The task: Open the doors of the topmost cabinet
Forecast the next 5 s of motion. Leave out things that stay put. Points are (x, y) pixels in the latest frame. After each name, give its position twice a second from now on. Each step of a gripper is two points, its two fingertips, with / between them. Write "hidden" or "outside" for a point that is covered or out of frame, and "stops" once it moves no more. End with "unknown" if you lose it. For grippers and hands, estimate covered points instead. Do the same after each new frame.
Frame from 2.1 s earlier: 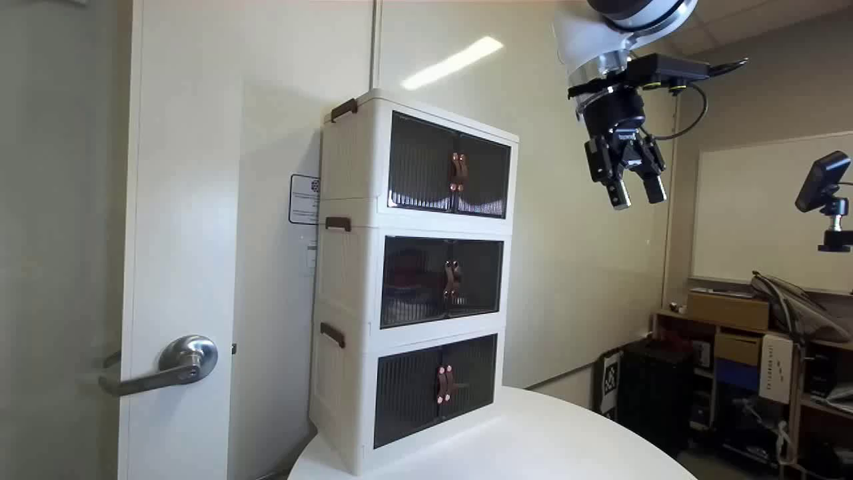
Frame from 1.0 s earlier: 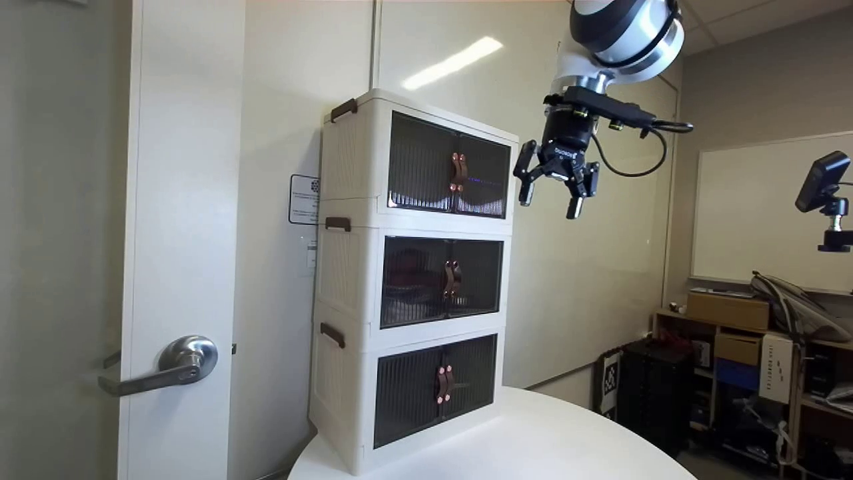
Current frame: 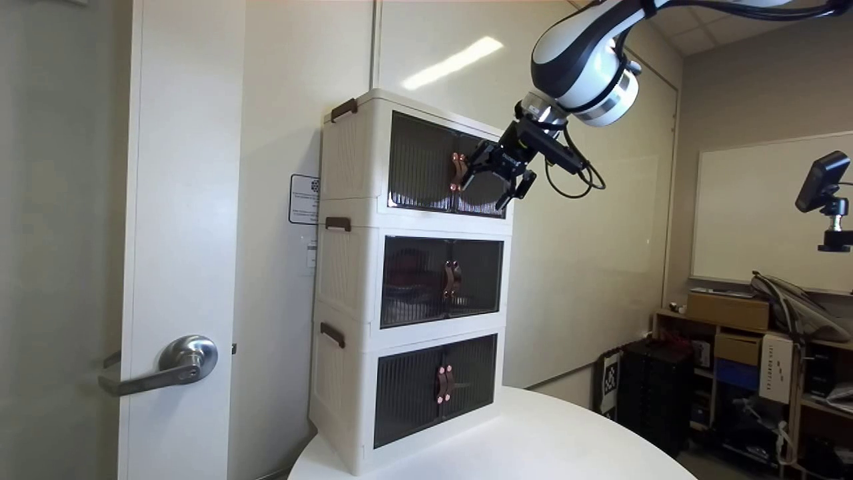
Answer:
gripper: (495, 208)/(463, 190) (486, 186)/(460, 168) (495, 170)/(471, 155) (494, 177)/(470, 161) (487, 179)/(466, 161) (472, 182)/(451, 165) (466, 179)/(445, 163) (468, 172)/(448, 158) stops

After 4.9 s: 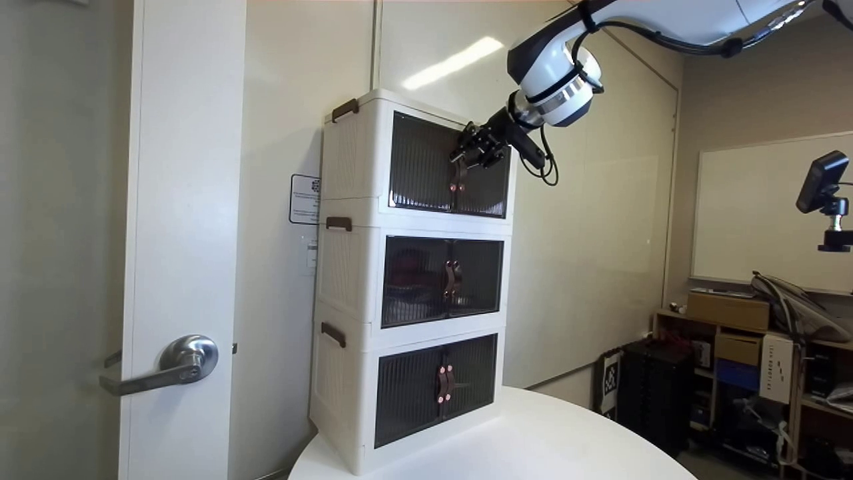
dark ribbed cabinet door: (482, 177) (482, 177) (483, 177) (485, 177) (488, 176) (491, 176) (498, 176) (507, 175) (521, 176) (532, 178) (538, 179)
gripper: (462, 169)/(452, 161) (465, 170)/(453, 161) (466, 170)/(460, 166) (466, 169)/(465, 167) (471, 168)/(471, 167) (480, 168)/(479, 167) (487, 168)/(487, 167) (507, 168)/(507, 167) (539, 170)/(538, 170) (561, 172)/(560, 172) (575, 174)/(573, 174)

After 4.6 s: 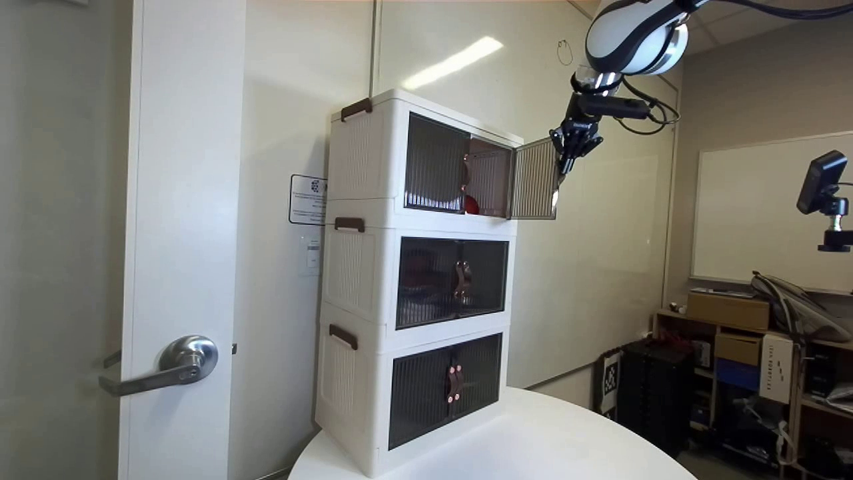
gripper: (564, 172)/(563, 172) (577, 175)/(576, 175) (584, 214)/(582, 214) (604, 220)/(584, 223) (618, 213)/(581, 219) (601, 203)/(564, 203) (581, 192)/(545, 186) (561, 185)/(527, 177) (535, 172)/(505, 161) (501, 163)/(478, 143) (485, 170)/(466, 147)

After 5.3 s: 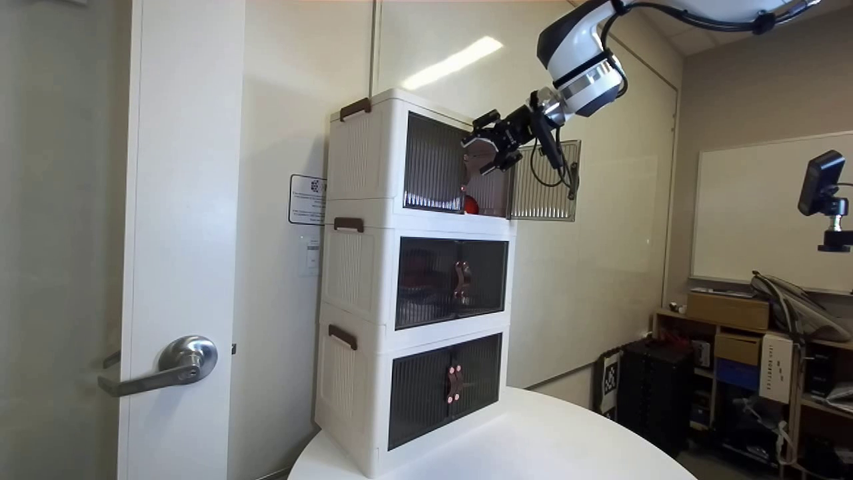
gripper: (480, 173)/(463, 149) (474, 175)/(457, 150) (472, 179)/(454, 157) (474, 178)/(458, 161) (466, 173)/(460, 167) (467, 173)/(461, 168) (469, 173)/(463, 169) (475, 174)/(468, 169) (484, 172)/(477, 168) (491, 170)/(484, 166) (494, 168)/(486, 164)

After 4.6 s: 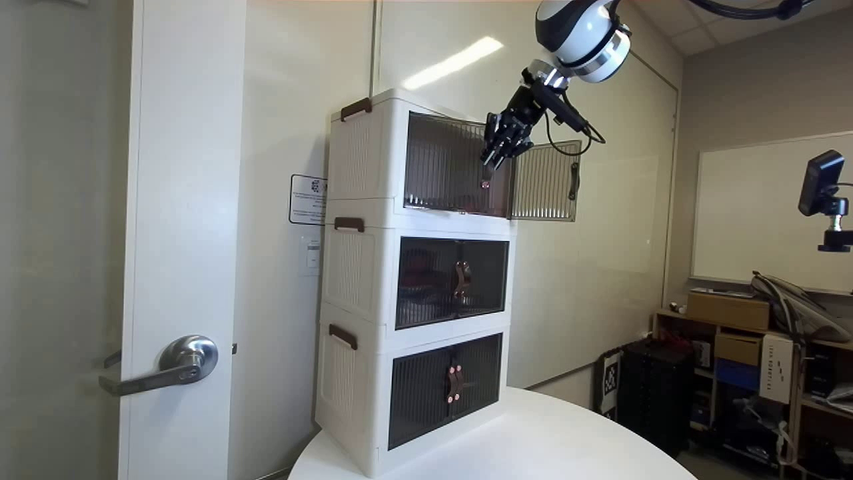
gripper: (492, 170)/(484, 165) (495, 168)/(487, 163) (498, 167)/(490, 162) (500, 164)/(492, 159) (510, 161)/(501, 156) (506, 157)/(498, 151) (493, 150)/(485, 142) (492, 174)/(483, 163) (508, 200)/(483, 175) (553, 196)/(523, 173) (567, 188)/(537, 178)

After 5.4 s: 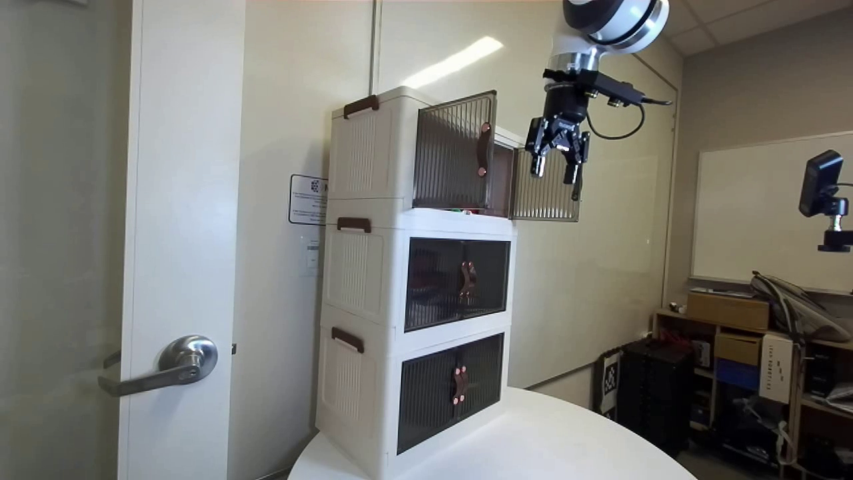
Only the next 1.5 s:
gripper: (568, 184)/(538, 180) (589, 178)/(563, 180) (615, 160)/(592, 162) (644, 143)/(622, 143)

